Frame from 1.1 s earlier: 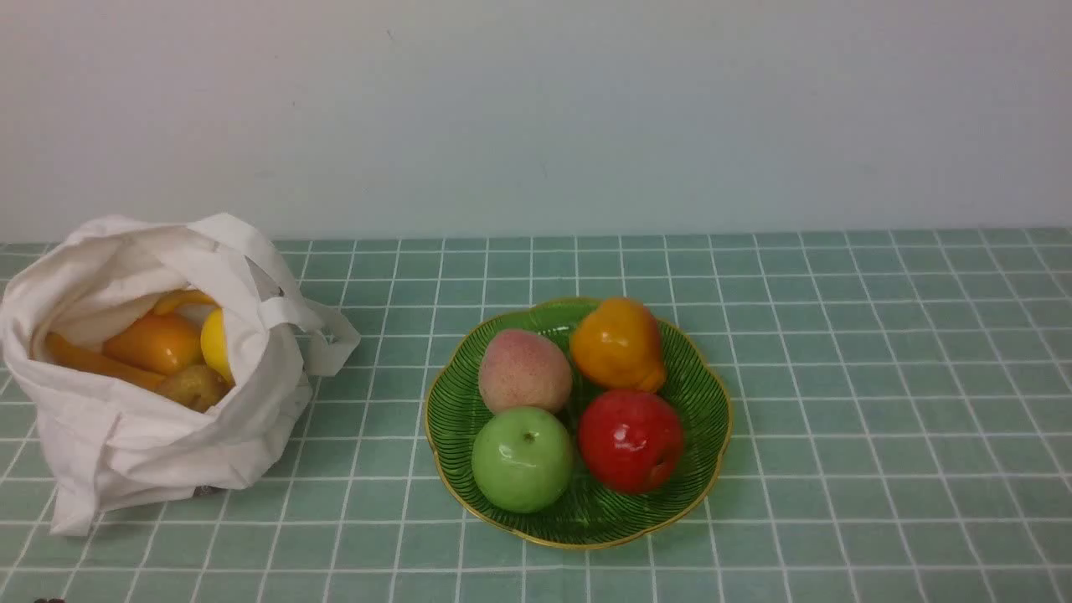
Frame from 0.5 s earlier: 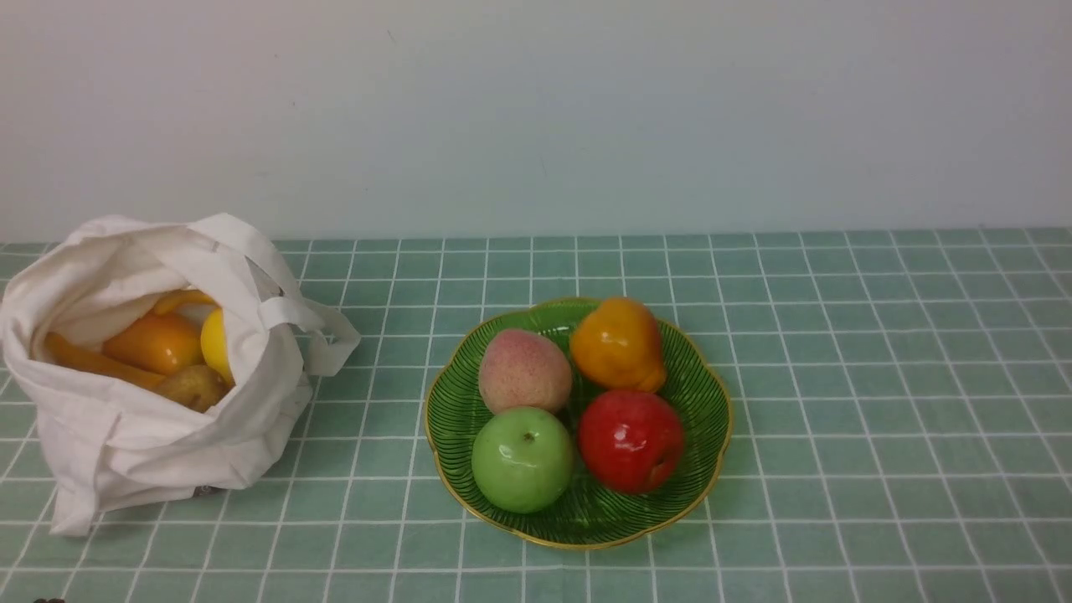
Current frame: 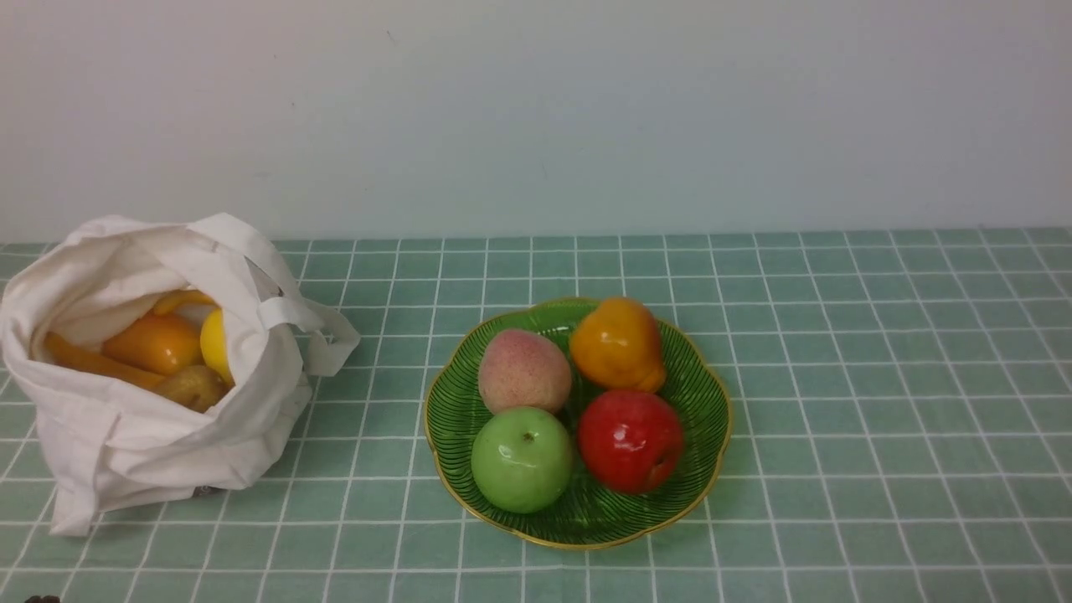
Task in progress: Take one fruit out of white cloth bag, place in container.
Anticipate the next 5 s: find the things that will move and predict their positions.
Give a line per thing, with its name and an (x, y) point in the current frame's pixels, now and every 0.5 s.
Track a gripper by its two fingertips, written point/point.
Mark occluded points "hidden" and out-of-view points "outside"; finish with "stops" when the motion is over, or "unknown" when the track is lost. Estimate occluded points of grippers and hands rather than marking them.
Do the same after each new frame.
brown kiwi: (193, 390) (193, 390) (193, 390) (193, 390) (193, 390) (190, 389) (172, 382) (238, 315) (473, 318) (558, 362) (569, 375)
robot's left gripper: outside outside (69, 267)/(69, 267) (192, 315)/(192, 315) (184, 356)/(194, 357) (156, 380)/(236, 386) (147, 381)/(213, 388) (172, 270)/(244, 274) (481, 305)/(543, 320) (556, 335)/(615, 353) (545, 350)/(624, 374)

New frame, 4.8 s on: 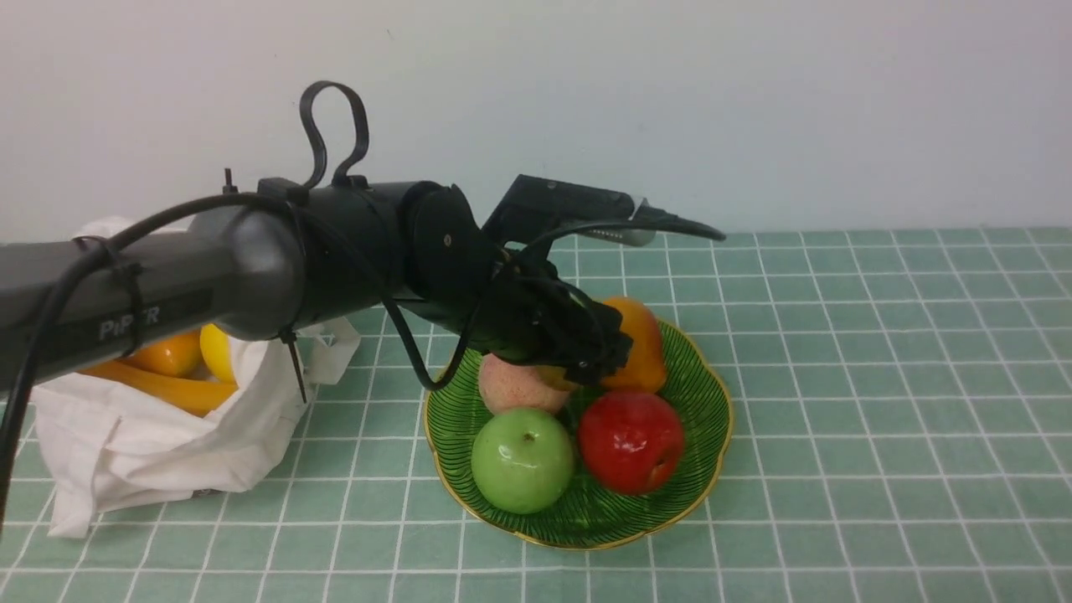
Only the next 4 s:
brown kiwi: (565, 365) (578, 394) (583, 399) (581, 405) stops
red apple: (632, 441) (655, 446) (670, 415) (667, 417) (664, 424) (661, 428) stops
robot's left gripper: (554, 345)/(618, 363) (517, 283)/(580, 307) (231, 57)/(231, 57) (26, 253)/(26, 253) outside (19, 587)/(19, 587) outside stops

